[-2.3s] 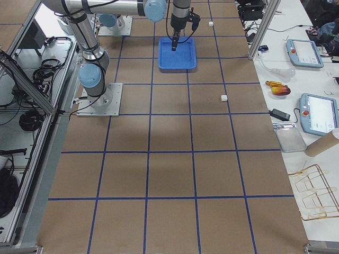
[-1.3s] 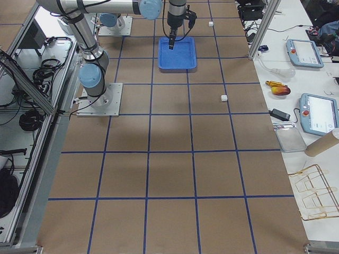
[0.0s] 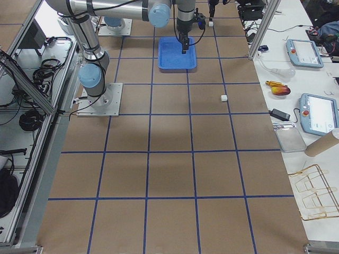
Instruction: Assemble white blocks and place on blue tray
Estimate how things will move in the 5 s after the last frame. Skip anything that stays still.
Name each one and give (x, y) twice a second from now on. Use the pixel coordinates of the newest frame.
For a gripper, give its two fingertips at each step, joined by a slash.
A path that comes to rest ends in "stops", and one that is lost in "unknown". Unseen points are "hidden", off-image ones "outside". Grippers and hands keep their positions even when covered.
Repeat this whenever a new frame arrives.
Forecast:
small white block: (211, 24) (211, 24) (211, 24) (211, 24) (208, 24) (201, 30) (191, 38) (183, 45) (179, 51) (177, 53) (176, 53)
robot's left gripper: (210, 14)/(210, 21) (211, 19)/(211, 26) (211, 22)/(212, 28) (211, 24)/(211, 27) (209, 24)/(209, 26) (201, 27)/(201, 30) (189, 35)/(189, 38) (183, 44)/(182, 47) (178, 50)/(178, 53) (176, 52)/(177, 55) (176, 53)/(176, 56)
robot's right gripper: (181, 42)/(183, 53) (183, 56)/(193, 67) (184, 71)/(198, 80) (189, 83)/(203, 91) (194, 88)/(208, 96) (205, 95)/(220, 100) (208, 101)/(223, 104) (211, 99)/(225, 102) (215, 101)/(229, 101) (217, 99)/(230, 99) (218, 100)/(231, 99)

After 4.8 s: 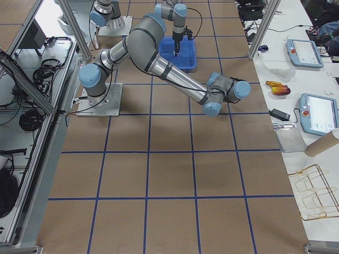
robot's left gripper: (176, 53)/(176, 56) (176, 51)/(176, 56) (177, 46)/(178, 53) (181, 33)/(181, 40) (181, 23)/(181, 30) (178, 23)/(178, 30) (178, 27)/(178, 33) (177, 32)/(178, 36) (176, 39)/(176, 40) (177, 43)/(177, 43) (178, 46)/(178, 46)
robot's right gripper: (217, 100)/(231, 99) (218, 100)/(230, 99) (218, 100)/(229, 99) (219, 100)/(227, 100) (219, 99)/(225, 98) (211, 85)/(216, 86) (198, 65)/(203, 66) (184, 60)/(189, 61) (175, 59)/(180, 59) stops

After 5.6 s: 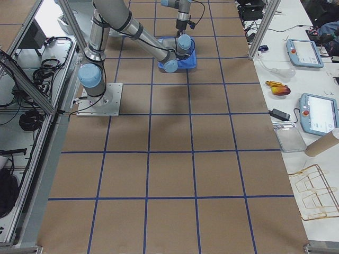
robot's left gripper: (178, 48)/(178, 48) (177, 48)/(177, 48) (177, 48)/(177, 48) (177, 49)/(177, 49) (177, 48)/(177, 48) (179, 43)/(179, 43) (180, 30)/(180, 31) (182, 12)/(182, 15) outside/(182, 0) outside outside
robot's right gripper: (175, 59)/(179, 59) (174, 59)/(179, 59) (173, 58)/(178, 58) (172, 58)/(180, 58) (175, 55)/(187, 58) (184, 50)/(192, 59) (189, 42)/(191, 55) (186, 38)/(184, 50) (182, 36)/(179, 47) (181, 35)/(179, 46) (180, 34)/(177, 45)

